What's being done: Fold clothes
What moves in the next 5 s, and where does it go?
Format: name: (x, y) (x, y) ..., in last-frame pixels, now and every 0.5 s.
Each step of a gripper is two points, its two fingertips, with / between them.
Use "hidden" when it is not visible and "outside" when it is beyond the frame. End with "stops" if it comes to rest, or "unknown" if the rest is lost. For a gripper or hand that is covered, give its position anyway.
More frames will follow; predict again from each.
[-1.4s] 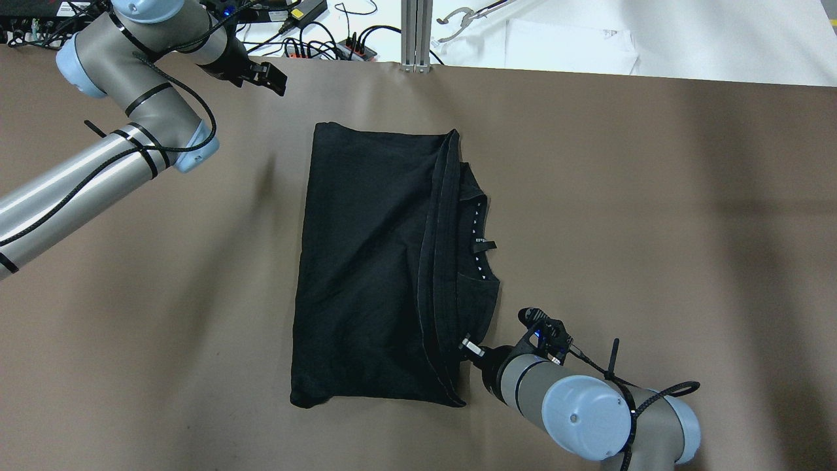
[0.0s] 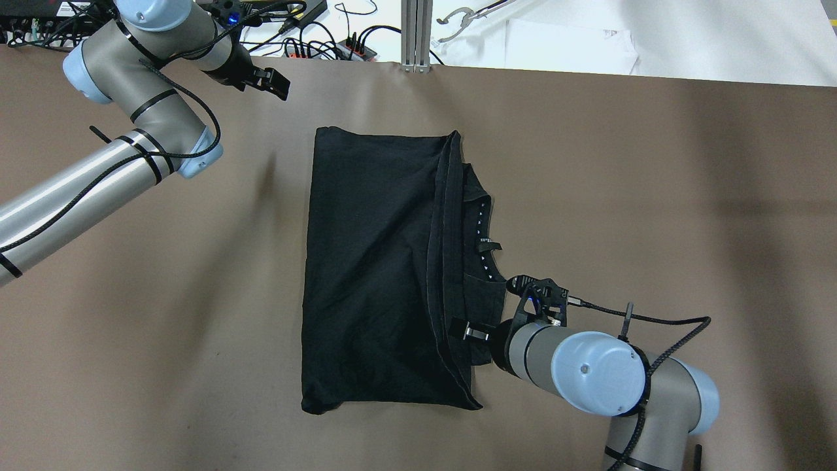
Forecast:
robot's right gripper: (461, 328)/(501, 341) (441, 341)/(488, 342) (445, 344)/(485, 340) (452, 346)/(477, 344) (463, 342)/(474, 341) (493, 344)/(504, 342) (456, 337)/(468, 335) (432, 347)/(445, 345) (435, 351)/(449, 349) (441, 351)/(448, 350) (465, 354)/(465, 354)

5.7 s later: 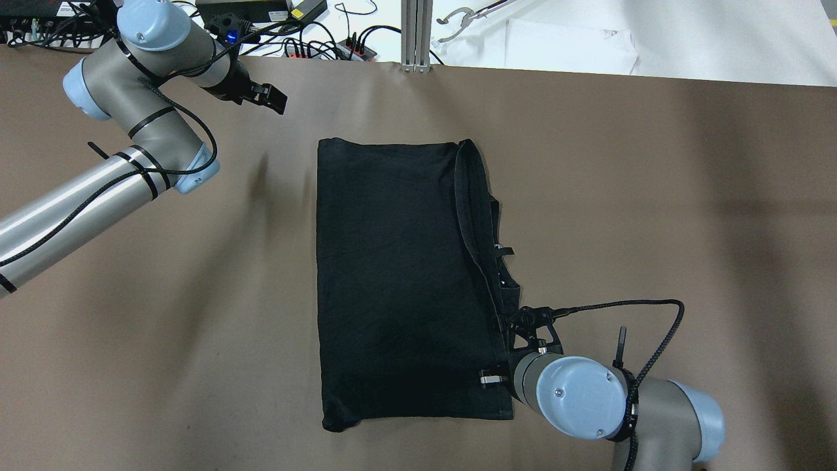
robot's left gripper: (244, 102)/(282, 111) (244, 105)/(282, 114) (245, 106)/(283, 115) (247, 107)/(286, 116) (248, 107)/(286, 117) (249, 109)/(288, 119) (249, 109)/(288, 118) (237, 148)/(276, 151) (265, 252)/(303, 241) (326, 348)/(361, 327) (341, 400)/(377, 380)
robot's right gripper: (506, 367)/(508, 367) (465, 325)/(509, 318) (438, 263)/(483, 256) (461, 237)/(501, 229) (477, 220)/(517, 210) (502, 210)/(542, 201) (510, 196)/(551, 189) (484, 191)/(528, 192) (462, 198)/(507, 205) (463, 204)/(507, 210) (466, 210)/(509, 216)

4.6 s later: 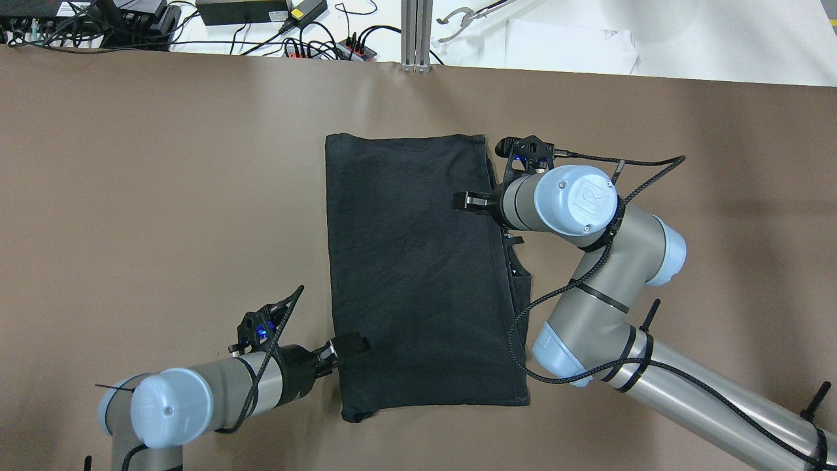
robot's left gripper: (334, 366)/(369, 344) (341, 405)/(378, 384) (344, 401)/(376, 383) (360, 392)/(369, 387) (365, 390)/(366, 389) (363, 390)/(364, 389) (361, 388)/(362, 388) stops
robot's right gripper: (465, 205)/(509, 212) (466, 212)/(509, 218) (469, 215)/(512, 220) (470, 216)/(513, 221) (479, 232)/(521, 242) (503, 272)/(539, 295) (501, 297)/(536, 320) (497, 314)/(531, 337) (502, 326)/(535, 347) (499, 336)/(526, 352) (505, 337)/(514, 344)

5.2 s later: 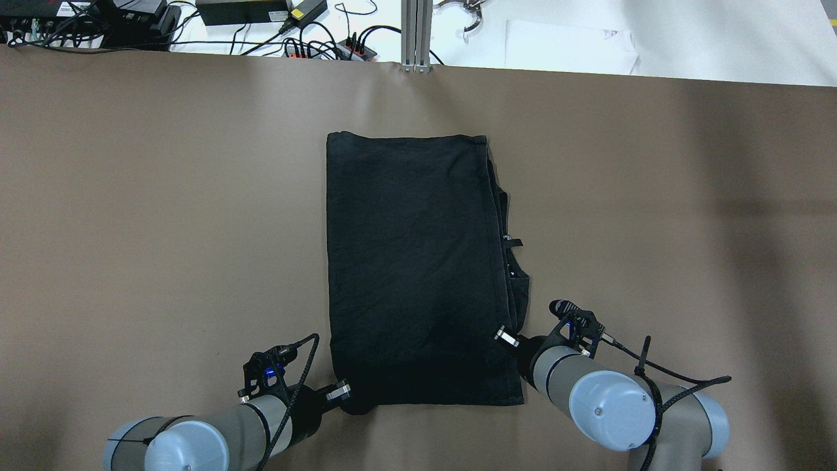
black T-shirt: (422, 272) (422, 282) (420, 295) (421, 271) (423, 261) (426, 258) (427, 250) stops
robot's left gripper: (357, 386)/(358, 385) (359, 381)/(360, 381) (327, 387)/(328, 386) (330, 286)/(331, 286) (346, 220)/(348, 220) (363, 185)/(364, 184) (355, 182)/(368, 178) (336, 165)/(378, 153) (327, 160)/(371, 148) stops
robot's right gripper: (505, 336)/(512, 341) (505, 338)/(506, 339) (484, 383)/(486, 384) (490, 319)/(492, 321) (496, 258)/(498, 259) (500, 238)/(501, 240) (496, 226)/(500, 228) (471, 193)/(503, 215) (457, 235)/(485, 263) (458, 255)/(474, 273) (478, 239)/(479, 239)

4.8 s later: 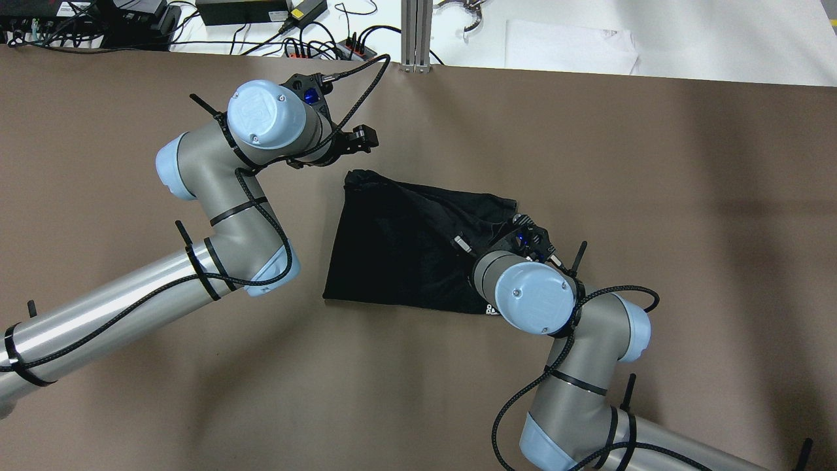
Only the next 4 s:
robot's left gripper: (324, 161)/(367, 148) (322, 162)/(365, 150) (322, 162)/(365, 150) (319, 164)/(362, 151) (308, 165)/(351, 153) (200, 146)/(246, 142) (11, 97)/(65, 109) outside outside
robot's right gripper: (465, 255)/(470, 261) (497, 214)/(497, 215) (520, 193)/(521, 194) (506, 180)/(523, 195) (500, 179)/(536, 200) (596, 173)/(639, 177) (777, 159)/(831, 144) outside outside

